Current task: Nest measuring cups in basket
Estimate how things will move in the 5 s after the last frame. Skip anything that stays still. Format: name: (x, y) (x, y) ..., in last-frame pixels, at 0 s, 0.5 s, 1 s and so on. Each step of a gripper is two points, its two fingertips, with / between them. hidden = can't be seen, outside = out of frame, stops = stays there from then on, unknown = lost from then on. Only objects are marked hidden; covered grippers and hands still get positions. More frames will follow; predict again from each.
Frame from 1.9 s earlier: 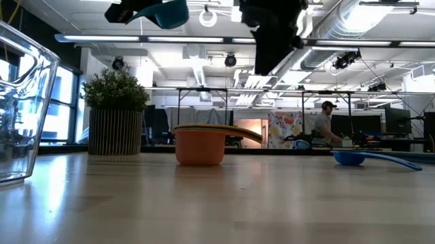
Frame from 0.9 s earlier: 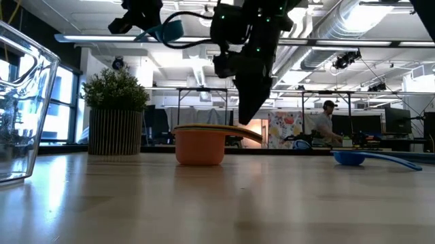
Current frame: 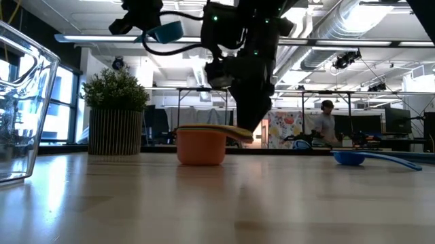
teal measuring cup: (165, 33) (165, 31) (167, 25) (174, 28) (192, 53) (210, 79) (210, 98) (205, 106) (204, 114) (204, 121) (205, 128)
robot's left gripper: (162, 42)/(162, 42) (162, 41)/(163, 41) (164, 36)/(164, 36) (167, 34)/(167, 34) (183, 62)/(183, 62) (195, 91)/(196, 91) (197, 105)/(198, 105) (188, 113)/(189, 113) (186, 120)/(187, 120) (186, 121)/(187, 121) (183, 122)/(190, 121)
robot's right gripper: (242, 138)/(244, 140) (223, 132)/(227, 136) (220, 78)/(225, 84) (236, 2)/(239, 10) (262, 1)/(265, 6) (280, 20)/(282, 23) (283, 22)/(285, 25) stops

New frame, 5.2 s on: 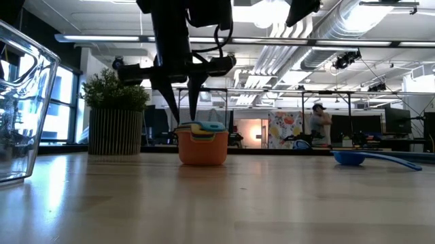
robot's left gripper: (180, 122)/(190, 121) (176, 120)/(188, 119) (178, 74)/(186, 71) (170, 39)/(175, 34) (164, 38)/(168, 34) (162, 35)/(166, 30) (160, 31)/(163, 27) (156, 33)/(160, 29) (156, 33)/(160, 29) (156, 34)/(159, 29) (153, 35)/(156, 31)
robot's right gripper: (286, 23)/(288, 26) (292, 25)/(293, 29) (296, 25)/(300, 31) (284, 32)/(291, 39) (231, 3)/(237, 16) (199, 7)/(205, 21) (214, 78)/(224, 88) (234, 121)/(246, 127) (226, 134)/(239, 140) (225, 132)/(237, 139) (263, 96)/(276, 104)

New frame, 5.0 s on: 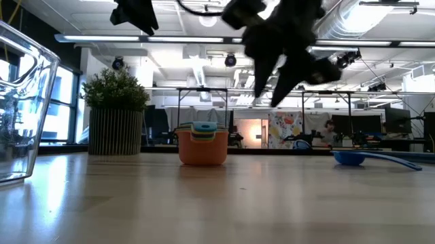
red measuring cup: hidden hidden hidden hidden hidden hidden hidden hidden (389, 105) (300, 82) (242, 67)
robot's left gripper: (153, 35)/(156, 31) (154, 35)/(157, 30) (154, 34)/(159, 30) (154, 35)/(159, 30) (154, 35)/(159, 30) (154, 35)/(159, 30) (154, 35)/(159, 31) (154, 35)/(159, 31) (152, 32)/(156, 27) (141, 13)/(144, 7) (138, 9)/(141, 3)
robot's right gripper: (258, 99)/(272, 107) (348, 79)/(359, 82) (433, 65)/outside outside outside outside outside outside (362, 96)/(363, 96) (264, 68)/(264, 68) (231, 50)/(231, 50)

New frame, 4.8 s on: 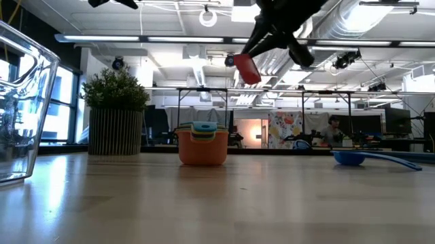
red measuring cup: (247, 68) (236, 66) (224, 64) (214, 68) (209, 96) (206, 109) (206, 123) (206, 127) stops
robot's right gripper: (241, 58)/(241, 58) (223, 39)/(223, 39) (214, 29)/(214, 29) (206, 59)/(206, 59) (201, 91)/(201, 91) (194, 103)/(195, 103) (192, 102)/(197, 105) (191, 99)/(198, 103) (230, 100)/(239, 102) (236, 126)/(245, 127) (228, 130)/(237, 131)

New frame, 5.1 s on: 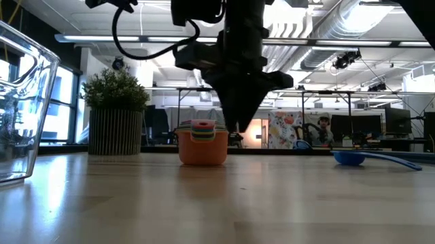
small blue measuring cup: (366, 159) (366, 159) (366, 159) (366, 159) (366, 159) (366, 159) (366, 159) (361, 158) (306, 112) (253, 52) (231, 48)
robot's right gripper: (234, 131)/(243, 132) (266, 103)/(272, 102) (282, 68)/(286, 68) (324, 92)/(327, 92) (356, 120)/(361, 121) (353, 143)/(359, 144) (357, 157)/(363, 157) (351, 156)/(352, 157) (305, 127)/(305, 127) (261, 61)/(261, 61) (247, 40)/(247, 40)

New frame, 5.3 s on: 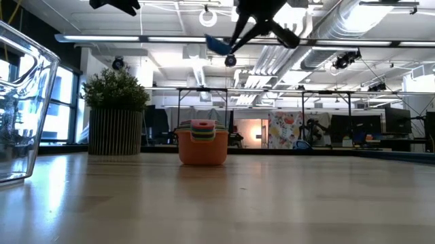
small blue measuring cup: (217, 46) (200, 81) (200, 97) (200, 113) (202, 122) stops
robot's left gripper: (136, 15)/(139, 11) (136, 15)/(138, 11) (135, 16)/(138, 11) (131, 18)/(133, 14) (131, 18)/(134, 14) (130, 16)/(132, 12) (123, 7)/(125, 2) stops
robot's right gripper: (229, 52)/(229, 52) (214, 87)/(214, 87) (215, 110)/(215, 110) (214, 118)/(214, 118) (213, 117)/(217, 119) (206, 106)/(216, 110) (208, 56)/(216, 59) (238, 36)/(244, 38) (276, 32)/(280, 33) (314, 44)/(320, 47) (335, 68)/(342, 72)

